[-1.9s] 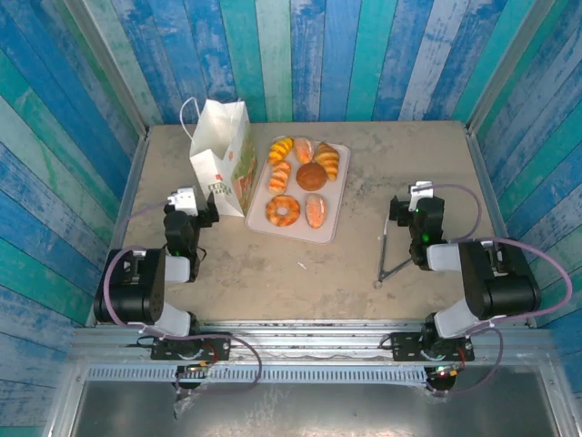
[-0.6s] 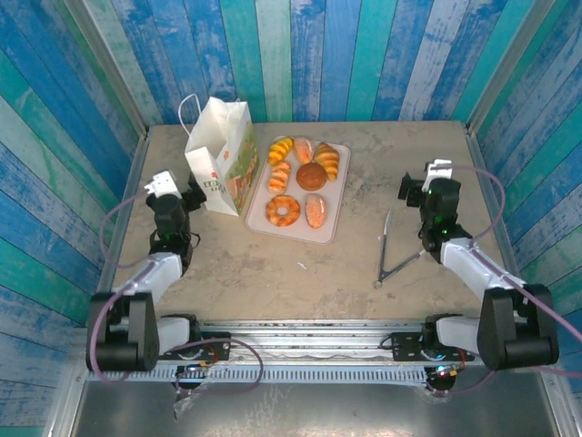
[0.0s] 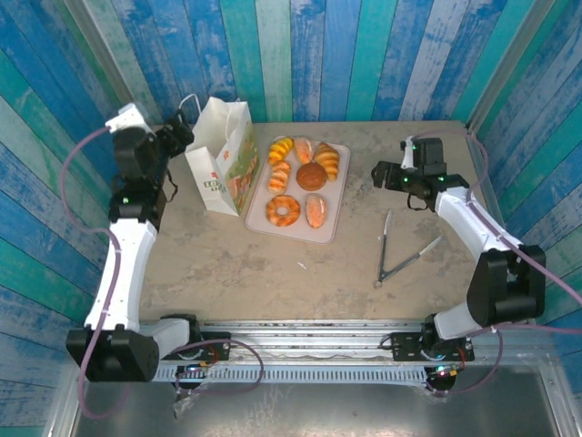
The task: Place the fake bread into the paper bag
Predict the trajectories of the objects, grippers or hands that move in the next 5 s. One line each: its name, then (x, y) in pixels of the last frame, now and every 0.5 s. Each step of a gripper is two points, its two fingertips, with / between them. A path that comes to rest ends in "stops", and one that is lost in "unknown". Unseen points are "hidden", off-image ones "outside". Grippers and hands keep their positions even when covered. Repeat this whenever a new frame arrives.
white paper bag: (221, 156) (221, 156) (222, 156) (227, 156) (220, 158) (223, 163) (233, 171) (240, 174) stops
pale pink tray: (298, 189) (298, 189) (298, 189) (299, 190) (303, 195) (318, 194) (332, 192) stops
sugared oval bread: (316, 210) (316, 210) (316, 210) (317, 211) (323, 214) (339, 213) (353, 211) stops
striped orange bread roll: (279, 177) (279, 177) (279, 177) (280, 178) (281, 186) (295, 186) (308, 183) stops
round brown bun: (311, 177) (311, 177) (311, 177) (311, 177) (312, 181) (326, 180) (340, 178) stops
ring-shaped bread: (283, 210) (283, 210) (283, 210) (284, 212) (290, 219) (306, 219) (320, 217) stops
yellow striped bread roll: (280, 150) (280, 150) (280, 150) (279, 152) (275, 159) (287, 159) (301, 157) stops
small pale oval bread: (303, 150) (303, 150) (303, 150) (302, 151) (298, 156) (311, 156) (325, 154) stops
golden croissant: (327, 160) (327, 160) (327, 160) (327, 161) (325, 163) (337, 162) (351, 160) stops
robot's left gripper: (152, 130)/(181, 113) (173, 145)/(203, 135) (190, 133)/(205, 130) (198, 133)/(199, 133) (194, 141)/(194, 141) (194, 145)/(194, 145) (206, 158)/(206, 158) (212, 162)/(212, 162) stops
robot's right gripper: (373, 173)/(403, 177) (351, 182)/(379, 187) (344, 190)/(366, 194) (335, 198)/(350, 202) (340, 201)/(341, 202) (367, 199)/(368, 199) (368, 183)/(386, 184) (393, 168)/(427, 173) (407, 211)/(443, 221) (384, 258)/(415, 273) (377, 261)/(406, 275)

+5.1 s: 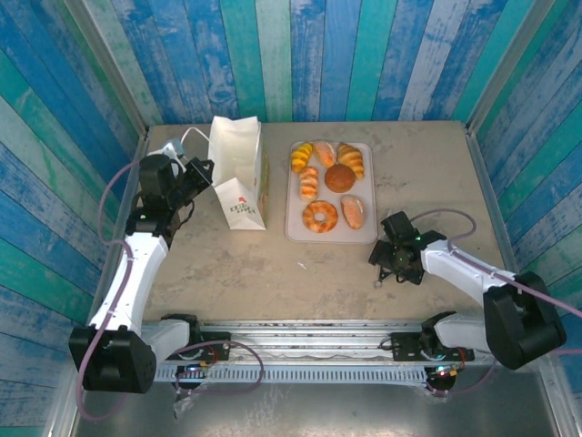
metal tongs with white tips: (398, 252) (398, 252) (400, 249) (407, 230) (414, 211) (409, 200) (393, 208) (376, 222) (370, 220) (369, 219) (374, 205)
sugared oval bread: (353, 211) (353, 211) (353, 211) (353, 211) (353, 211) (353, 211) (353, 211) (353, 211) (353, 211) (354, 211) (357, 186)
robot's left gripper: (212, 163)/(212, 163) (212, 163)/(212, 163) (211, 164)/(211, 163) (212, 163)/(212, 163) (214, 162)/(214, 162) (212, 160)/(222, 152) (180, 163)/(207, 151) (164, 174)/(193, 161) stops
robot's right gripper: (376, 259)/(406, 274) (381, 255)/(407, 266) (391, 253)/(407, 260) (412, 230)/(426, 236) (412, 208)/(425, 213) (401, 208)/(413, 209) (389, 216)/(403, 215) (372, 229)/(387, 227) (368, 230)/(385, 228) (367, 229)/(380, 228) (375, 221)/(387, 220)

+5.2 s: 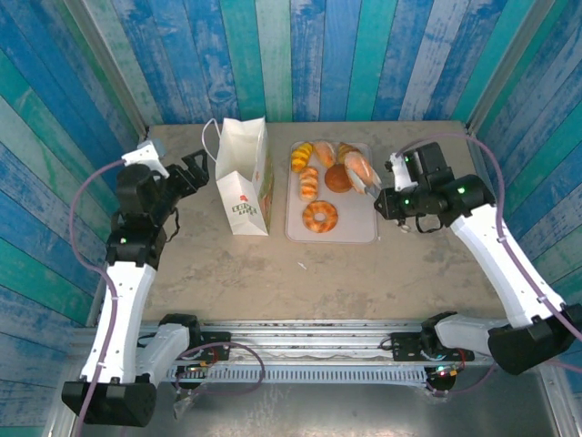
metal tongs with white tips: (377, 196) (335, 180) (293, 164) (251, 147) (257, 163) (269, 168) (270, 168) (263, 159) (305, 154) (345, 157) (336, 187)
sugared oval bread: (359, 170) (315, 150) (270, 130) (226, 109) (235, 129) (247, 143) (251, 148) hidden hidden hidden hidden
robot's left gripper: (177, 165)/(204, 153) (199, 162)/(219, 149) (209, 163)/(223, 152) (214, 166)/(223, 158) (213, 166)/(220, 160) (212, 166)/(218, 161) (213, 166)/(218, 161) (213, 166)/(221, 159) (204, 166)/(218, 155) (174, 171)/(197, 156) (160, 173)/(188, 162)
robot's right gripper: (376, 206)/(388, 204) (353, 168)/(365, 165) (282, 152)/(294, 148) (250, 158)/(261, 155) (257, 173)/(268, 170) (270, 179)/(281, 174) (268, 182)/(285, 174) (263, 172)/(280, 164) (289, 154)/(308, 145) (349, 170)/(368, 168) (333, 199)/(352, 197)

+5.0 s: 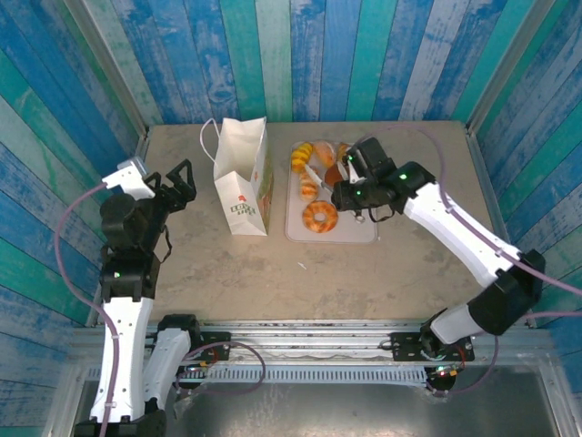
metal tongs with white tips: (336, 187) (324, 195) (317, 192) (317, 192) (317, 191) (329, 182) (336, 177) (313, 170) (284, 164) (255, 157) (255, 164)
striped orange bread roll: (308, 183) (308, 183) (308, 183) (309, 183) (308, 181) (318, 163) (319, 147) (292, 137) (259, 129) (227, 120) (229, 129)
robot's left gripper: (160, 173)/(188, 162) (160, 172)/(191, 166) (160, 171)/(192, 166) (163, 172)/(195, 166) (163, 172)/(195, 167) (163, 173)/(193, 165) (183, 179)/(207, 166) (198, 173)/(218, 159) (207, 169)/(222, 156) stops
robot's right gripper: (334, 199)/(353, 197) (319, 207)/(337, 205) (313, 204)/(331, 202) (313, 204)/(330, 202) (316, 204)/(328, 203) (325, 192)/(336, 191) (334, 187)/(346, 185) (328, 181)/(341, 177) (294, 161)/(306, 155) (252, 167)/(263, 161) (254, 175)/(265, 170)

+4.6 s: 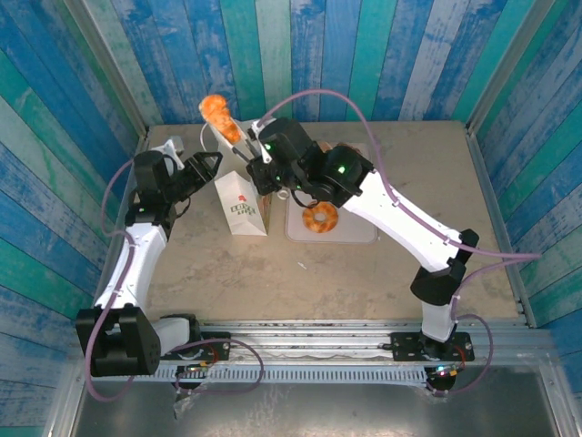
white paper bag: (243, 176) (241, 176) (241, 176) (242, 176) (242, 175) (245, 170) (246, 165) (248, 165) stops
metal tongs with white tips: (249, 156) (256, 166) (263, 169) (269, 173) (275, 176) (281, 180) (284, 181) (277, 176) (276, 172) (295, 158) (350, 155)
striped orange bread roll: (220, 118) (231, 131) (237, 134) (244, 138) (250, 141) (254, 146) (256, 149) (253, 154) (253, 166) hidden hidden
robot's left gripper: (209, 165)/(221, 155) (209, 166)/(219, 158) (209, 164)/(213, 161) (210, 163)/(212, 162) (213, 160)/(214, 159) (219, 156)/(219, 156) (221, 155)/(222, 154) (225, 154)/(225, 154) (225, 155)/(225, 155) (223, 156)/(224, 156) (226, 151)/(226, 151)
robot's right gripper: (249, 169)/(260, 163) (256, 176)/(267, 171) (262, 180)/(273, 175) (269, 182)/(280, 178) (275, 187)/(286, 182) (286, 193)/(297, 188) (282, 189)/(293, 184) (275, 186)/(287, 182) (273, 186)/(291, 180) (289, 171)/(306, 166) (349, 164)/(365, 161)

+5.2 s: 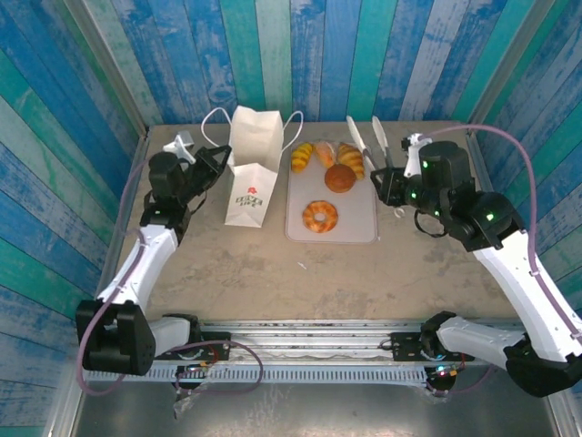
metal tongs with white tips: (380, 164) (380, 198) (371, 202) (358, 198) (348, 191) (344, 189) (346, 190) (355, 187) (350, 184) (336, 177) (306, 166)
round brown bun: (340, 178) (340, 178) (340, 178) (340, 178) (340, 178) (340, 178) (340, 176) (340, 165) (324, 153) (304, 141) (277, 129)
robot's left gripper: (230, 148)/(230, 148) (236, 141)/(236, 141) (221, 149)/(235, 137) (185, 158)/(210, 143) (175, 168)/(200, 153) (176, 168)/(201, 153) (177, 170)/(202, 155) (178, 168)/(203, 153) (192, 167)/(211, 151) (208, 161)/(222, 147) (215, 157)/(227, 144)
robot's right gripper: (372, 174)/(388, 174) (374, 205)/(390, 205) (364, 216)/(381, 215) (353, 210)/(372, 208) (342, 204)/(363, 201) (340, 204)/(360, 201) (346, 203)/(359, 201) (351, 201)/(365, 198) (351, 205)/(366, 199) (339, 185)/(354, 178) (286, 165)/(301, 157)

